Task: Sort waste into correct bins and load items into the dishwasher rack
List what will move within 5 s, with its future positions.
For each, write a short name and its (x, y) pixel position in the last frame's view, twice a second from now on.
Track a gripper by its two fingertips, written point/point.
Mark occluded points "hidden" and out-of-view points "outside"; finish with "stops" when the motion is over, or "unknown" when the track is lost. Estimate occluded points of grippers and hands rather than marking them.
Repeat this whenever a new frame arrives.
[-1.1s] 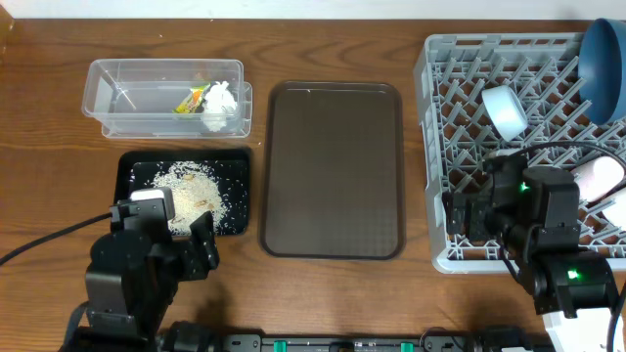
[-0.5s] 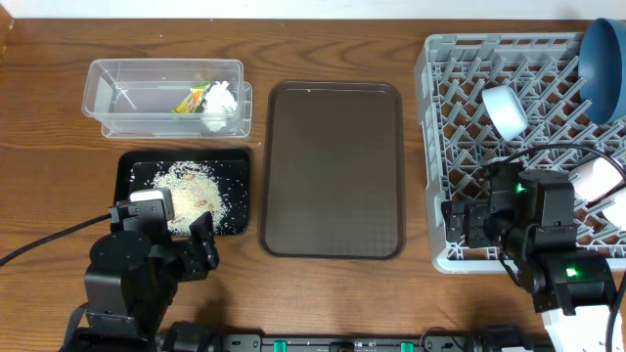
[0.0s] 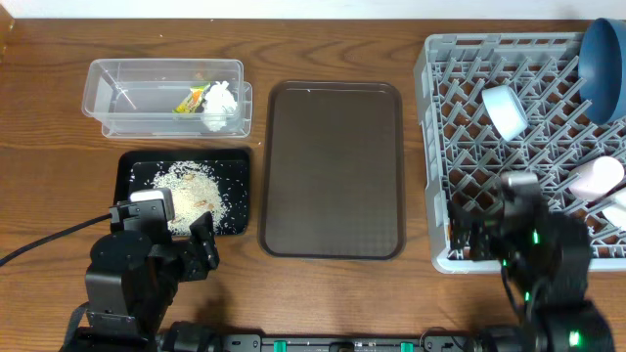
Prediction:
robot's left gripper: (165, 219)/(210, 215) (166, 220)/(210, 215) (166, 220)/(210, 215) (166, 220)/(210, 216) (166, 220)/(210, 216) (165, 223)/(209, 218) (172, 224)/(211, 217) (176, 202)/(213, 198) stops

